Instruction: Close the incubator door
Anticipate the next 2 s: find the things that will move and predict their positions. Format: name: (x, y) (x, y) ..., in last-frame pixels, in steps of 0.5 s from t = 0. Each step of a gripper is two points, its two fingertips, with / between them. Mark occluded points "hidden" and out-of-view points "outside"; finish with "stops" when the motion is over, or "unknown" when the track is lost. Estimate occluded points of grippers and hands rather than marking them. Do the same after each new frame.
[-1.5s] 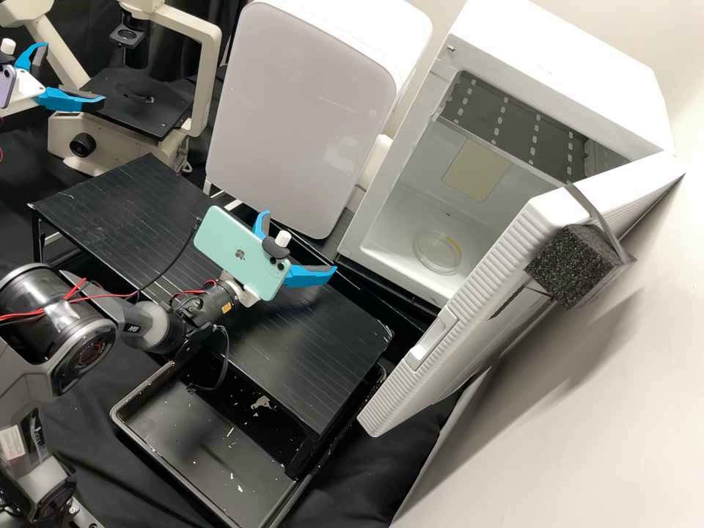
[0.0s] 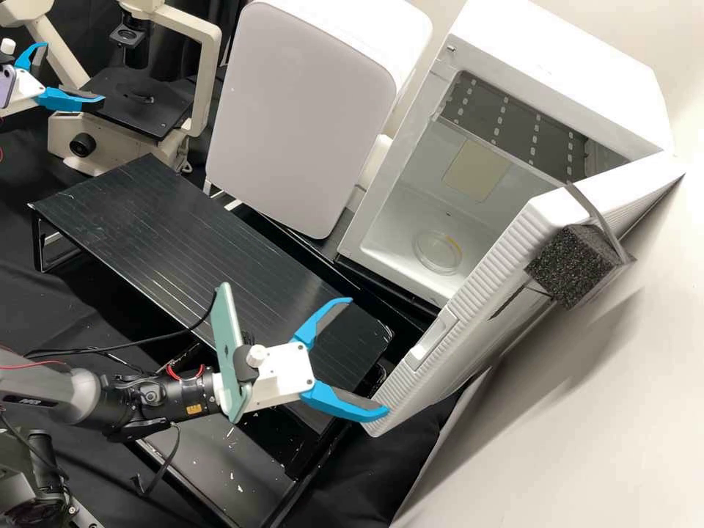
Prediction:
white ribbed incubator door: (515, 289) (515, 289) (513, 287) (507, 262) (498, 223)
robot's right gripper: (379, 412)/(347, 303) (405, 433)/(379, 327) (405, 415)/(373, 309) (392, 390)/(352, 285) (332, 272)/(249, 197)

